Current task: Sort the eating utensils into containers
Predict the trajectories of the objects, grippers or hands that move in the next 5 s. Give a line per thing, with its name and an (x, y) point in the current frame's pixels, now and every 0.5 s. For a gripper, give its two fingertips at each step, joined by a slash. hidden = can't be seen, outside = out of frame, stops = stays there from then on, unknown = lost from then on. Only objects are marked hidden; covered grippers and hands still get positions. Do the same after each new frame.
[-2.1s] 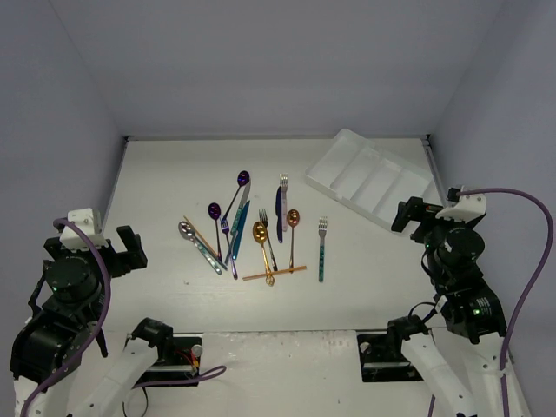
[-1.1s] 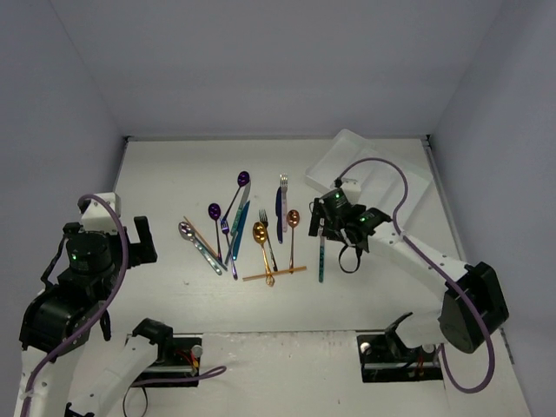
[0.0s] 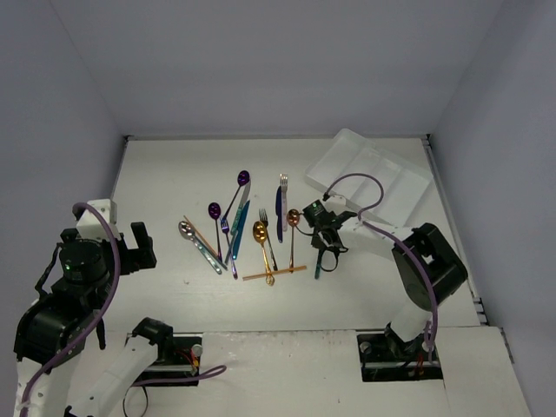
green-handled fork: (321, 247) (370, 208) (404, 198) stops
pink-handled fork: (284, 202) (284, 202) (284, 202) (284, 202) (284, 202) (284, 202) (284, 202) (284, 202) (289, 202) (288, 189) (392, 177)
robot's left gripper: (108, 241)/(151, 237) (111, 240)/(153, 236) (121, 242)/(161, 238) (126, 243)/(165, 239) (138, 249)/(175, 242) (145, 246)/(182, 237) (148, 243)/(185, 232) (152, 242)/(189, 232) stops
robot's right gripper: (321, 243)/(324, 244) (392, 184)/(396, 187) (401, 198)/(404, 200) (399, 190)/(409, 195) (373, 166)/(395, 172) (301, 165)/(323, 166) (282, 196)/(299, 196) (282, 199)/(296, 199) (290, 198)/(293, 198) (288, 180)/(292, 180) (392, 170)/(396, 172)

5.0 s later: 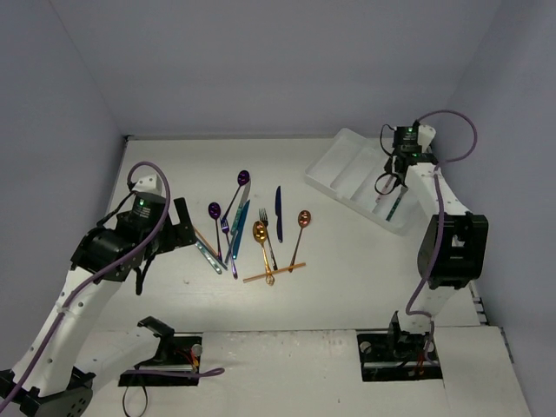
pink-handled fork: (392, 177) (401, 193) (398, 194) stops
black fork: (268, 238) (268, 238) (268, 238) (268, 238) (269, 238) (270, 238) (270, 236) (280, 227) (325, 185) (395, 192) (408, 202)
robot's left gripper: (154, 241)/(191, 233) (156, 242)/(193, 233) (157, 242)/(194, 235) (158, 240)/(195, 234) (158, 239)/(196, 233) (157, 239)/(194, 233) (156, 239)/(193, 233) (155, 239)/(193, 234) (156, 239)/(193, 233) (162, 239)/(199, 234) (189, 236)/(222, 229)
robot's right gripper: (392, 170)/(396, 172) (403, 189)/(406, 191) (394, 185)/(406, 191) (297, 197)/(309, 196) (267, 242)/(275, 239) (267, 247)/(274, 244) (266, 234)/(271, 232) (276, 221)/(278, 221) (347, 159)/(350, 159) (402, 191)/(404, 192) (402, 180)/(413, 187)

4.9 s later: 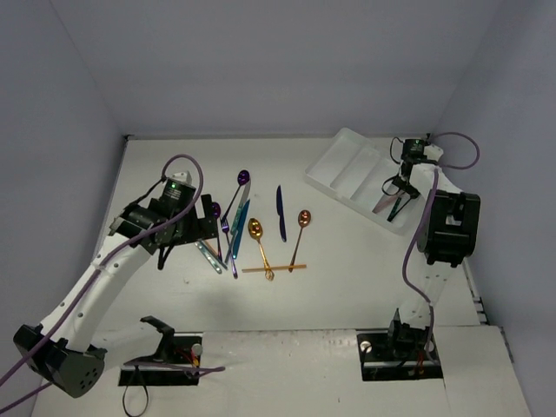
purple fork: (228, 247) (228, 247) (229, 247) (229, 247) (230, 238) (228, 213) (249, 185) (263, 181) (268, 178) (284, 176) (380, 184)
blue-gray chopstick: (234, 239) (234, 239) (234, 239) (234, 239) (238, 235) (247, 234) stops
robot's left gripper: (180, 239)/(214, 233) (209, 230)/(229, 226) (219, 231)/(228, 229) (225, 234)/(231, 233) (228, 232)/(229, 232) (225, 196)/(227, 195) (242, 166)/(244, 165) (261, 165)/(263, 164) (263, 163)/(265, 162) (244, 176)/(268, 169) (188, 203)/(220, 198)
robot's right gripper: (402, 189)/(411, 194) (407, 147)/(420, 156) (386, 178)/(401, 186) (381, 182)/(396, 189) (378, 184)/(393, 191) (360, 186)/(376, 191) (298, 189)/(313, 185) (264, 191)/(279, 186) (263, 191)/(268, 190) (278, 184)/(281, 184) (375, 181)/(377, 182)

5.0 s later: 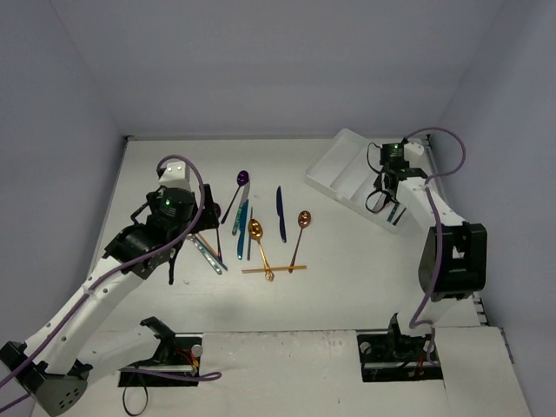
purple fork: (387, 184) (393, 194) stops
copper spoon: (299, 239) (299, 239) (299, 239) (299, 239) (299, 239) (296, 237) (297, 211) (308, 190) (326, 174) (339, 161) (340, 162)
orange chopstick: (275, 269) (275, 269) (275, 269) (275, 269) (275, 269) (274, 269) (275, 252) (274, 246) (271, 248) stops
robot's left gripper: (179, 213)/(212, 209) (165, 227)/(199, 223) (169, 226)/(203, 224) (176, 225)/(209, 225) (175, 227)/(208, 226) (172, 229)/(206, 228) (171, 229)/(205, 228) (171, 230)/(204, 228) (173, 232)/(207, 230) (175, 238)/(208, 234) (174, 238)/(207, 234)
robot's right gripper: (384, 187)/(387, 188) (396, 197)/(405, 202) (371, 175)/(389, 183) (296, 216)/(312, 219) (293, 231)/(304, 234) (296, 229)/(300, 230) (300, 204)/(302, 205) (323, 155)/(325, 156) (349, 147)/(351, 148) (336, 151)/(347, 156) (292, 177)/(306, 175)

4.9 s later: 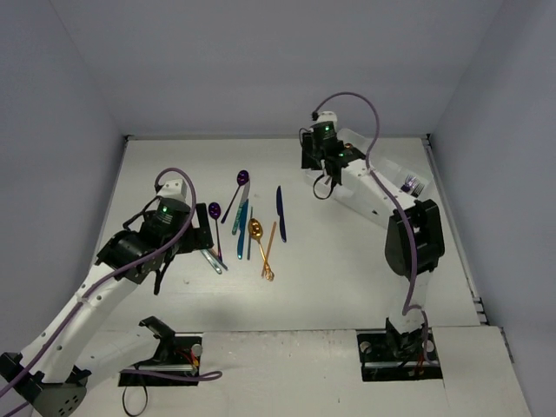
ornate gold spoon: (261, 248) (261, 248) (262, 248) (262, 248) (262, 246) (263, 246) (264, 245) (260, 220) (309, 165) (327, 158) (331, 160)
robot's left gripper: (175, 238)/(208, 234) (161, 230)/(195, 224) (159, 229)/(193, 224) (159, 229)/(194, 224) (159, 229)/(193, 224) (158, 229)/(193, 224) (158, 229)/(193, 224) (158, 229)/(193, 224) (159, 230)/(194, 226) (167, 233)/(201, 228) (187, 237)/(214, 234)
robot's right gripper: (307, 161)/(320, 161) (265, 227)/(276, 221) (260, 249)/(268, 245) (259, 248)/(266, 244) (256, 238)/(268, 232) (255, 243)/(261, 240) (258, 245)/(260, 244) (257, 223)/(259, 222) (302, 155)/(305, 155) (339, 150)/(341, 152) (335, 138)/(347, 143)

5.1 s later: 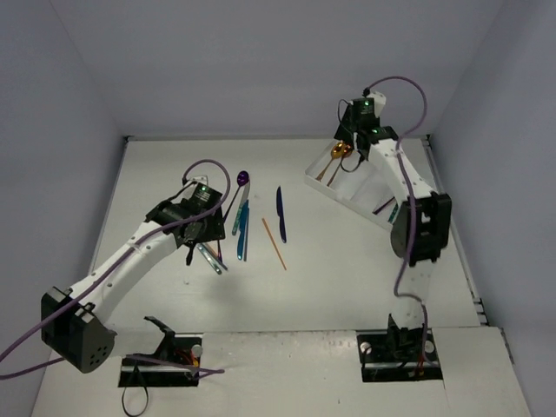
purple spoon: (217, 231) (217, 231) (217, 231) (216, 230) (233, 214) (250, 197) (265, 184) (269, 184) (275, 182) (326, 155) (331, 156)
robot's left gripper: (192, 236)/(216, 233) (212, 225)/(221, 224) (211, 224)/(218, 223) (215, 220)/(217, 220) (225, 170)/(227, 169) (253, 169)/(255, 168) (261, 171)/(263, 170) (264, 172)/(265, 171) (246, 177)/(270, 167) (202, 196)/(232, 193) (192, 227)/(222, 225)
robot's right gripper: (341, 134)/(353, 139) (356, 172)/(371, 177) (357, 183)/(372, 187) (353, 185)/(368, 189) (312, 182)/(332, 183) (269, 190)/(288, 187) (260, 196)/(276, 193) (267, 194)/(270, 193) (272, 190)/(274, 189) (323, 160)/(325, 161) (328, 153)/(330, 154)

